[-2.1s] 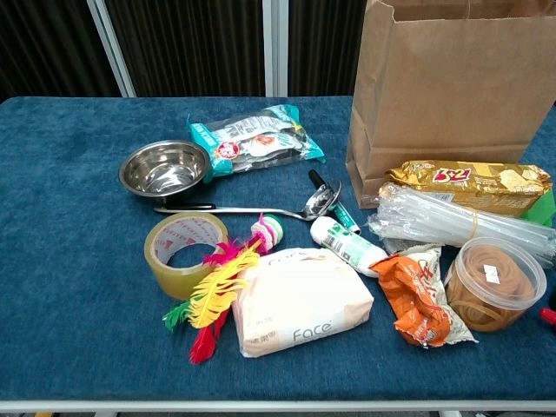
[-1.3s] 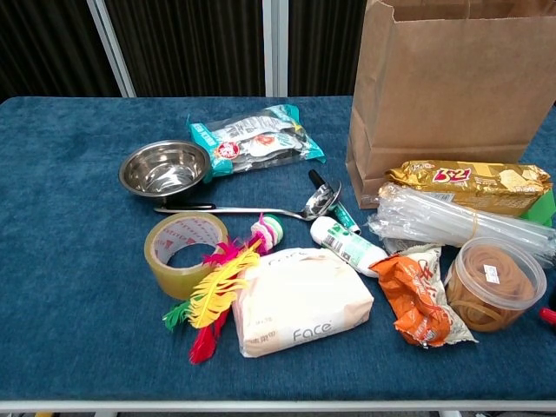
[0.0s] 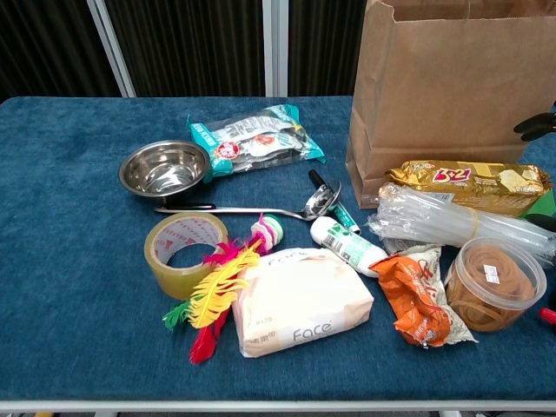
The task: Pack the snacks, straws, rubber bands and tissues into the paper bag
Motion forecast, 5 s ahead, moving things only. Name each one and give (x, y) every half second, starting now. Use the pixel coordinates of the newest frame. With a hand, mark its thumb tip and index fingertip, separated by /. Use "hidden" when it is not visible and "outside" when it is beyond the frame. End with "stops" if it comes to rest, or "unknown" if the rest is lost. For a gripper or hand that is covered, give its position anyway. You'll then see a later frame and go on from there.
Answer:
gold biscuit pack: (470, 187) (470, 187) (470, 187) (470, 186) (476, 175) (476, 111) hidden hidden hidden (495, 3) (476, 4)
five-fingered robot hand: (526, 218)/(514, 129) (502, 208)/(490, 134) (489, 210)/(475, 148) (490, 204)/(475, 163) (501, 193)/(489, 150) (531, 139)/(516, 76) outside outside outside outside outside

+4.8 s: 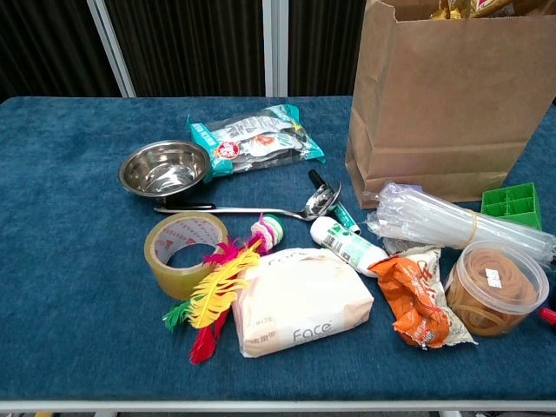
clear pack of straws: (458, 226) (458, 226) (458, 226) (458, 226) (458, 226) (458, 226) (458, 226) (459, 226) (466, 201) (479, 81) hidden
five-fingered robot hand: outside outside outside outside (544, 250)/(509, 161) (494, 242)/(459, 160) (452, 237)/(420, 160) (429, 238)/(412, 175) (428, 216)/(425, 152) outside outside

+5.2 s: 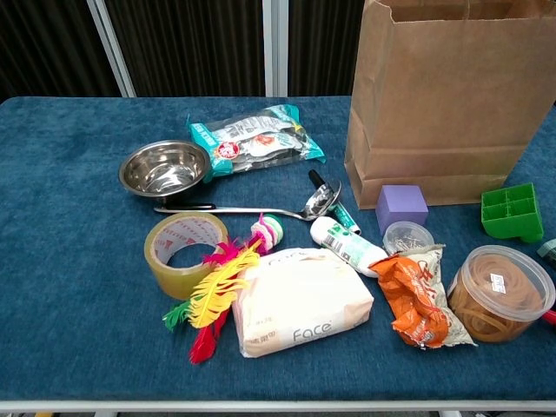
clear pack of straws: hidden hidden (482, 2) (461, 6) (485, 13) hidden hidden hidden hidden hidden hidden
tub of rubber bands: (500, 293) (500, 293) (500, 293) (500, 293) (500, 293) (500, 293) (500, 293) (500, 293) (500, 293) (499, 293) (497, 281)
five-fingered robot hand: outside outside outside outside outside outside outside (536, 233)/(466, 142) (544, 286)/(459, 179) (539, 329)/(448, 219) (529, 325)/(450, 226)

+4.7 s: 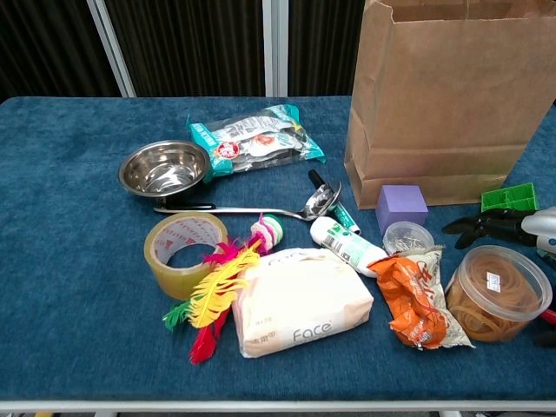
tub of rubber bands: (498, 293) (497, 273) (475, 169) (443, 30) hidden hidden (458, 3) (453, 4) hidden hidden hidden
five-fingered robot hand: (534, 340)/(443, 229) (526, 315)/(454, 223) (500, 212)/(440, 132) (468, 80)/(408, 0) outside outside outside outside outside outside outside

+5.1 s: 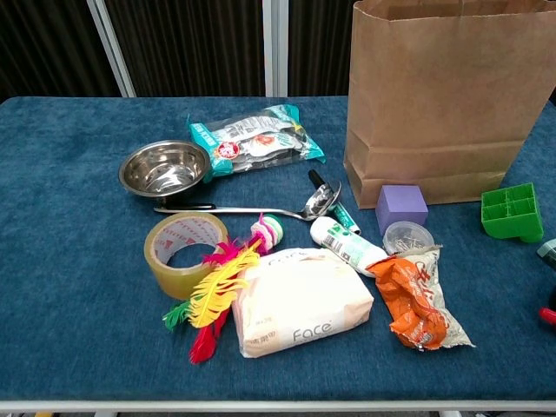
orange snack bag: (417, 300) (417, 300) (417, 300) (417, 300) (417, 300) (418, 302) (421, 303) (432, 294) (448, 117) hidden hidden
five-fingered robot hand: outside (461, 226)/(394, 127) (457, 319)/(386, 217) (454, 334)/(383, 236) (452, 347)/(376, 248) (440, 353)/(365, 254) (434, 341)/(384, 270) (443, 323)/(405, 269) (447, 158)/(422, 87) outside outside

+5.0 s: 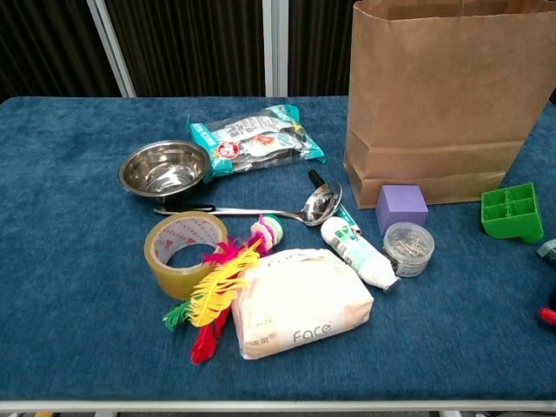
Face tissue pack: (300, 303) (300, 303) (300, 303) (300, 303) (300, 303) (300, 303) (300, 303) (300, 303) (299, 301) (300, 275) (304, 224)
colourful feather ball toy: (224, 282) (224, 282) (224, 282) (224, 282) (224, 282) (224, 282) (224, 282) (224, 282) (226, 283) (224, 261) (220, 247)
five-fingered robot hand: outside outside outside outside outside (400, 270)/(304, 174) (377, 314)/(279, 229) (364, 334)/(275, 259) (349, 322)/(296, 270) (339, 288)/(308, 249) (346, 248)/(316, 197)

